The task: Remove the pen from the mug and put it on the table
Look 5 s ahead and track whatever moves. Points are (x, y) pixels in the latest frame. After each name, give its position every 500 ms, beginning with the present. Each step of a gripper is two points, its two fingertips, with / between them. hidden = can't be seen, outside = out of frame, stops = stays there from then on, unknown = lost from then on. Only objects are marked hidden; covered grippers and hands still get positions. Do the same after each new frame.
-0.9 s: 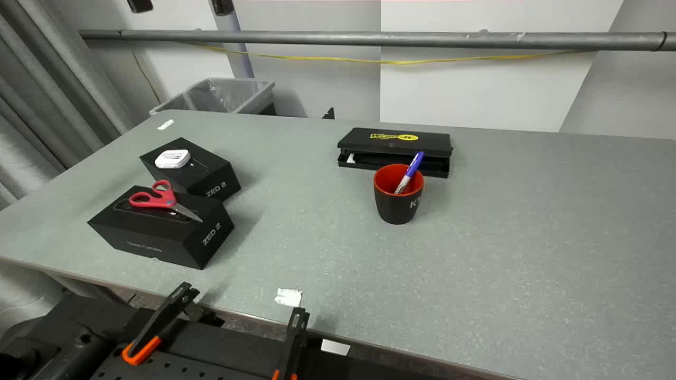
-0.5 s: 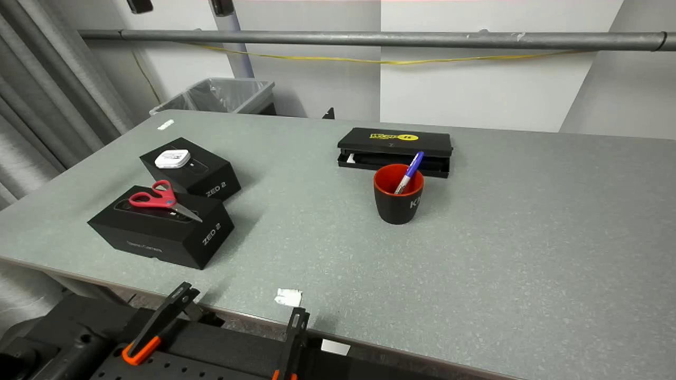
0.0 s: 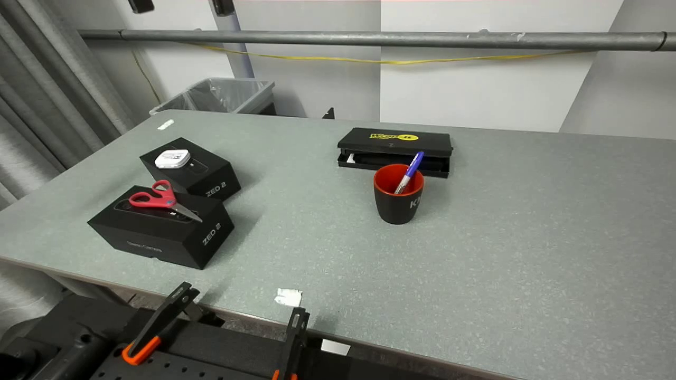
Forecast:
blue-capped marker pen: (404, 183) (404, 183) (404, 183) (404, 183) (404, 183) (404, 183) (404, 183) (404, 183) (406, 175) (405, 135) (326, 126)
gripper: (226, 11)/(152, 10) (330, 60)/(271, 58) (378, 97)/(322, 91) (379, 115)/(327, 107) (403, 142)/(359, 131) (425, 159)/(385, 147) (430, 165)/(392, 153) (429, 167)/(403, 157) (428, 157)/(423, 154) (438, 101)/(434, 99) (343, 87)/(339, 85)

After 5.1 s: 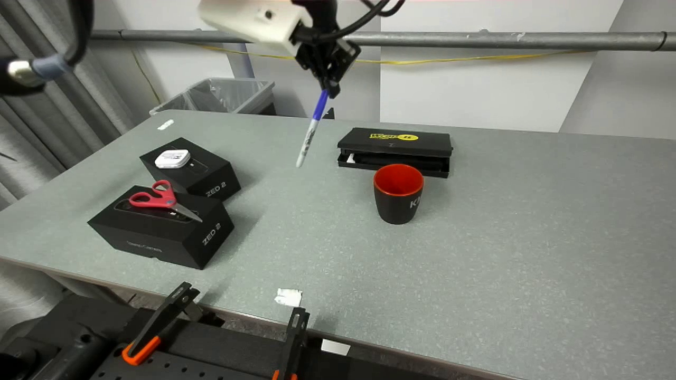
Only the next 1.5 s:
blue-capped marker pen: (313, 127) (305, 187) (325, 193) (328, 206)
gripper: (332, 95)/(328, 93) (320, 157)/(317, 156) (342, 164)/(339, 163) (346, 170)/(337, 169)

